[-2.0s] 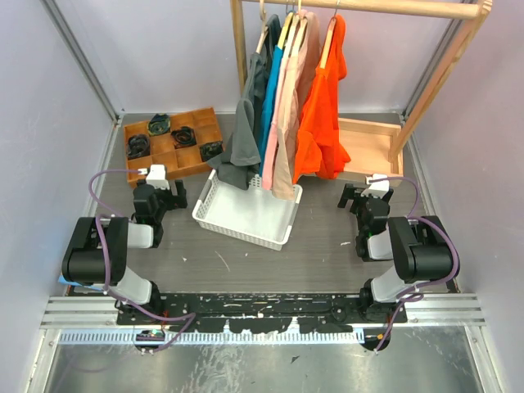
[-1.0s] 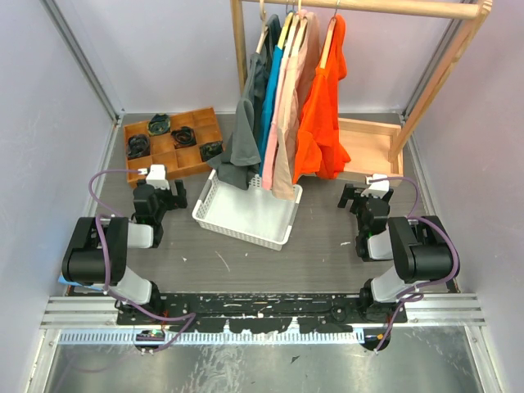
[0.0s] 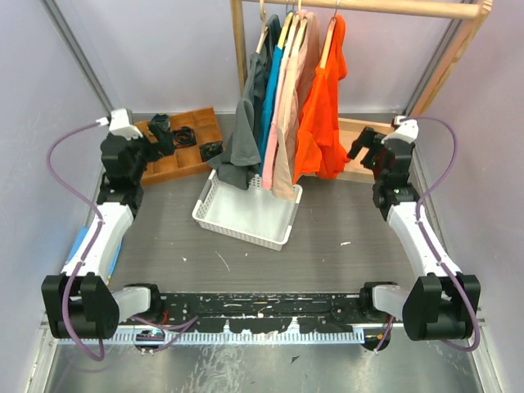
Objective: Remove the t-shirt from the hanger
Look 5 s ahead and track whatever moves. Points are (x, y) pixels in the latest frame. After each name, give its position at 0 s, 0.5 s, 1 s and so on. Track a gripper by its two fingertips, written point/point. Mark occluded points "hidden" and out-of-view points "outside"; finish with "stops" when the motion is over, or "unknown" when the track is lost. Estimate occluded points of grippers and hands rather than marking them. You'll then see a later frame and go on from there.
white plastic basket: (247, 209) (247, 209) (247, 209) (247, 209) (247, 209) (247, 209) (248, 208) (251, 203) (258, 221) (262, 231) (263, 233)
robot's left gripper: (144, 140)/(170, 133) (145, 113)/(165, 98) (146, 116)/(168, 101) (165, 167)/(189, 154) (181, 193)/(208, 186) (189, 192)/(213, 189) (198, 191)/(214, 190) (207, 193)/(208, 193) (213, 209)/(214, 209) (212, 221)/(221, 221) (195, 200)/(222, 199)
robot's right gripper: (355, 143)/(383, 153) (364, 78)/(391, 92) (377, 49)/(407, 65) (370, 70)/(399, 84) (368, 74)/(398, 87) (370, 80)/(401, 90) (367, 83)/(399, 93) (367, 85)/(398, 95) (367, 82)/(398, 91) (365, 80)/(395, 89) (367, 74)/(397, 84)

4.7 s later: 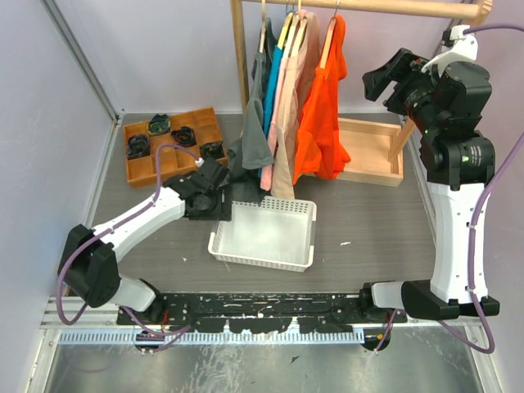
orange t-shirt: (323, 120) (323, 120) (323, 120) (323, 118) (324, 110) (329, 110) (334, 110) (344, 122) (355, 141) (357, 149) (359, 153)
light wooden hanger: (331, 39) (331, 39) (331, 39) (328, 39) (319, 36) (329, 37) (339, 37) (350, 54) (361, 78) (366, 88) (369, 93)
robot's left gripper: (205, 218)/(227, 218) (186, 178)/(215, 175) (188, 132)/(220, 131) (191, 114)/(224, 114) (196, 109)/(228, 111) (195, 95)/(228, 98) (215, 81)/(247, 85) (246, 68)/(274, 70) (299, 84)/(323, 87) (322, 86)/(348, 88) (334, 95)/(360, 97)
robot's right gripper: (367, 76)/(397, 85) (356, 73)/(385, 82) (316, 69)/(342, 74) (314, 66)/(323, 68) (312, 61)/(316, 62) (318, 51)/(322, 53) (335, 46)/(339, 48) (354, 81)/(357, 82) (364, 106)/(367, 107) (367, 121)/(371, 122) (371, 126)/(374, 127)

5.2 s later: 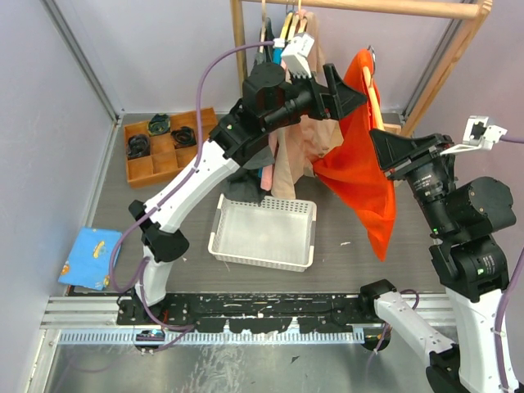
orange t-shirt: (359, 155) (360, 157) (361, 160) (355, 162) (348, 163) (341, 165) (340, 165) stops
light wooden hanger: (371, 96) (372, 98) (374, 101) (367, 104) (357, 108) (347, 111) (345, 112) stops
robot's left gripper: (338, 94)/(364, 95) (346, 89)/(368, 90) (360, 92)/(360, 92) (361, 104)/(361, 104) (331, 103)/(354, 116) (326, 94)/(350, 114) (330, 78)/(354, 99) (338, 77)/(355, 91) (340, 75)/(356, 89) (345, 74)/(353, 80) (351, 74)/(351, 74)
robot's right gripper: (372, 127)/(376, 128) (374, 132)/(377, 132) (375, 132)/(378, 133) (371, 130)/(375, 131) (365, 131)/(368, 131) (349, 134)/(352, 134) (347, 135)/(349, 135) stops

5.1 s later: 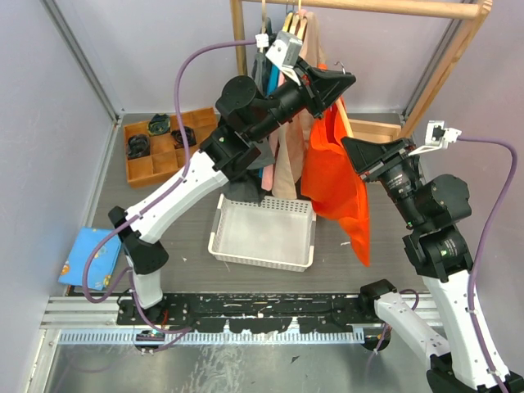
orange t-shirt: (336, 166) (328, 164) (326, 159) (326, 159) (326, 158) (328, 160) (329, 159) (329, 158) (326, 157) (320, 160) (319, 162)
light wooden hanger: (341, 113) (334, 108) (330, 106) (331, 106) (331, 107) (330, 109) (332, 112) (335, 116) (329, 122) (318, 136) (317, 141)
robot's left gripper: (350, 74)/(350, 74) (340, 58)/(340, 58) (332, 55)/(332, 55) (331, 54)/(331, 54) (329, 50)/(329, 50) (322, 43)/(322, 43) (321, 39)/(321, 39) (321, 36)/(321, 36) (322, 41)/(322, 41) (323, 59)/(323, 59) (329, 66)/(329, 66)
robot's right gripper: (344, 136)/(346, 137) (340, 143)/(351, 145) (348, 169)/(359, 171) (345, 186)/(354, 188) (348, 197)/(348, 197) (346, 208)/(346, 208) (348, 214)/(348, 214) (346, 220)/(346, 220) (345, 203)/(354, 207) (355, 154)/(366, 158) (321, 139)/(329, 143)

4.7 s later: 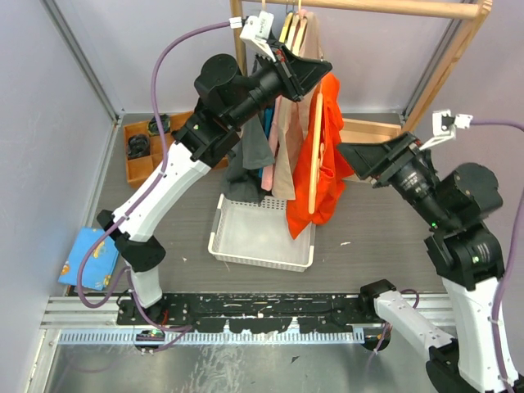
orange t-shirt: (319, 162) (319, 162) (319, 160) (324, 155) (329, 151) (326, 151) (324, 144) (321, 134) stops
light wooden hanger: (318, 140) (317, 142) (316, 140) (322, 137) (326, 134) (323, 132) (319, 121) (326, 111) (328, 112) stops
robot's left gripper: (327, 63)/(327, 63) (329, 66)/(329, 66) (327, 62)/(327, 62) (332, 62)/(332, 62) (330, 59)/(338, 61) (311, 69)/(333, 76) (258, 55)/(282, 64) (296, 71)/(321, 80) (302, 73)/(323, 86) (307, 67)/(326, 82) (318, 66)/(330, 74)
robot's right gripper: (338, 141)/(347, 145) (318, 139)/(323, 142) (315, 140)/(318, 143) (315, 142)/(316, 144) (314, 146)/(315, 146) (313, 142)/(313, 142) (309, 129)/(309, 129) (320, 127)/(320, 127) stops

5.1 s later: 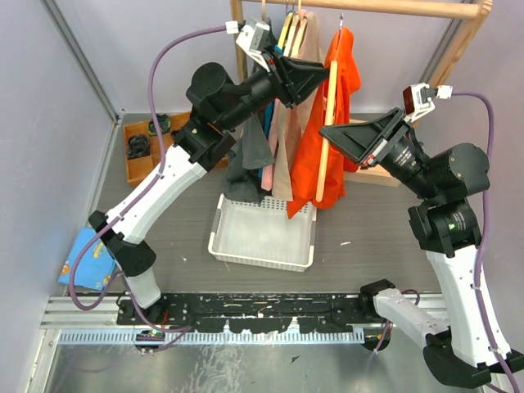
orange t-shirt: (324, 134) (324, 139) (318, 142) (316, 147) (310, 145) (294, 138) (275, 137) (240, 153) (223, 145) (231, 149) (242, 155)
light wooden hanger: (330, 113) (334, 130) (337, 143) (342, 138) (346, 120) (348, 97) (363, 73) (368, 65) (377, 65) stops
robot's left gripper: (322, 65)/(327, 69) (326, 51)/(326, 51) (332, 63)/(332, 63) (319, 61)/(319, 61) (317, 72)/(317, 72) (278, 62)/(278, 62) (250, 48)/(250, 48) (216, 30)/(216, 30) (210, 22)/(210, 22) (220, 22)/(220, 22) (239, 43)/(239, 43)
robot's right gripper: (322, 127)/(321, 128) (326, 147)/(326, 147) (329, 174)/(329, 174) (333, 179)/(332, 179) (330, 144)/(330, 144) (321, 111)/(321, 112) (341, 82)/(342, 83) (349, 70)/(349, 71) (361, 68)/(361, 69) (360, 74)/(358, 80) (371, 73)/(369, 90)

